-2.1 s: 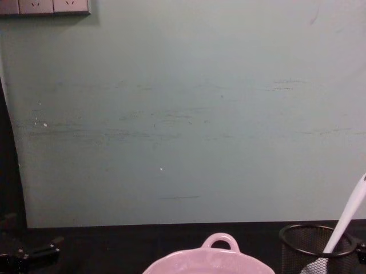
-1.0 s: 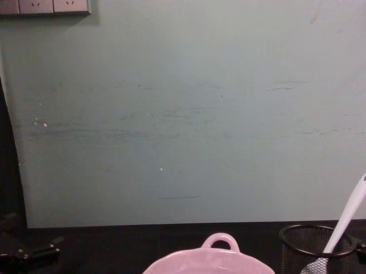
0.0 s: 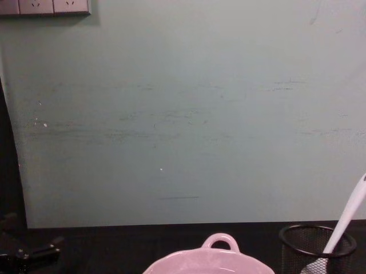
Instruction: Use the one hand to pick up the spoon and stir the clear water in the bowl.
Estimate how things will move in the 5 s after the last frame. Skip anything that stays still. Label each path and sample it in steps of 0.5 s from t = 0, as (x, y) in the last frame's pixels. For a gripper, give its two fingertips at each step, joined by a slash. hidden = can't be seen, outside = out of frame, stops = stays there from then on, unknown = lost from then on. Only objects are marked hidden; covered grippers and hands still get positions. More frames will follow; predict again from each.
white silicone spatula: (334, 235) (334, 235) (334, 235) (334, 235) (334, 235) (333, 231) (326, 209) (321, 176) (323, 163) (322, 163) (276, 150)
robot's right gripper: outside (363, 188)/outside (346, 166)/outside (335, 166)/(357, 193) (349, 174)/(363, 190) (356, 173)/(360, 177) (340, 140)/(344, 142) (313, 94)/(317, 94) (312, 88)/(316, 88) (312, 88)/(317, 88) (272, 71)/(277, 70)

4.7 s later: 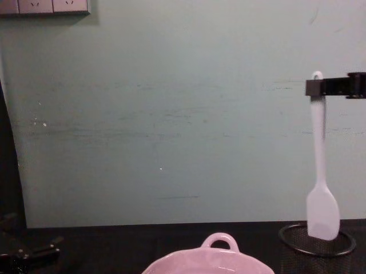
white silicone spatula: (321, 163) (246, 142) (213, 194) (187, 234) (194, 229) (217, 229) (192, 236) (180, 233) (213, 225) (213, 233) (178, 237)
robot's right gripper: (310, 88)/(314, 88) (235, 68)/(240, 68) (184, 131)/(189, 130) (173, 166)/(177, 164) (185, 160)/(189, 159) (223, 159)/(227, 158) (182, 168)/(186, 166) (161, 164)/(165, 162) (211, 153)/(215, 151) (214, 161)/(218, 160) (155, 167)/(160, 165)

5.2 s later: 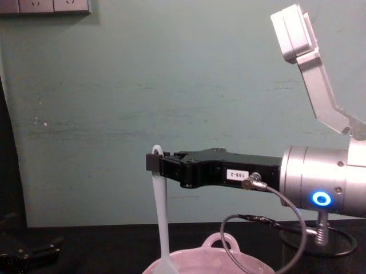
white silicone spatula: (164, 234) (171, 236) (177, 239) (183, 239) (183, 229) (216, 224) (218, 234) (179, 237) (185, 230) (219, 229) (211, 235)
robot's right gripper: (151, 160)/(155, 159) (195, 152)/(199, 151) (222, 156)/(226, 154) (160, 167)/(165, 165) (159, 157)/(163, 155) (212, 152)/(217, 151) (215, 162)/(220, 160) (154, 167)/(159, 165) (168, 159)/(173, 157) (223, 156)/(228, 155) (212, 165)/(216, 164)

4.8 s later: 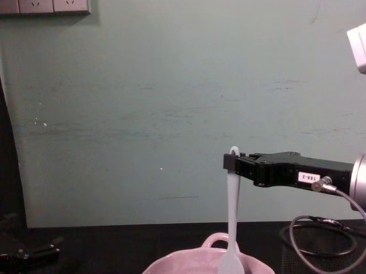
white silicone spatula: (232, 231) (178, 243) (172, 236) (221, 226) (223, 235) (181, 242) (180, 235) (215, 226) (204, 232) (181, 221) (228, 171)
robot's right gripper: (228, 160)/(232, 159) (171, 169)/(176, 167) (158, 164)/(162, 163) (224, 156)/(228, 154) (221, 162)/(225, 160) (154, 178)/(159, 176) (147, 162)/(152, 160) (212, 154)/(216, 153) (196, 164)/(200, 162) (149, 164)/(154, 162) (213, 78)/(218, 77)

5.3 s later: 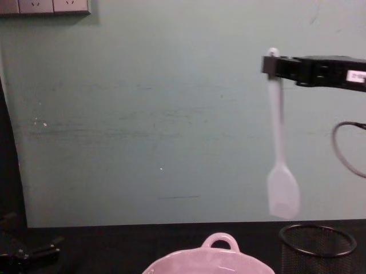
white silicone spatula: (280, 141) (311, 178) (321, 217) (328, 228) (331, 234) stops
robot's right gripper: (268, 64)/(273, 64) (301, 105)/(306, 105) (324, 143)/(328, 144) (339, 161)/(342, 164) (339, 170)/(345, 175) (339, 170)/(356, 186) (359, 194)/outside outside (362, 235)/outside (357, 234)/outside (357, 234)/outside

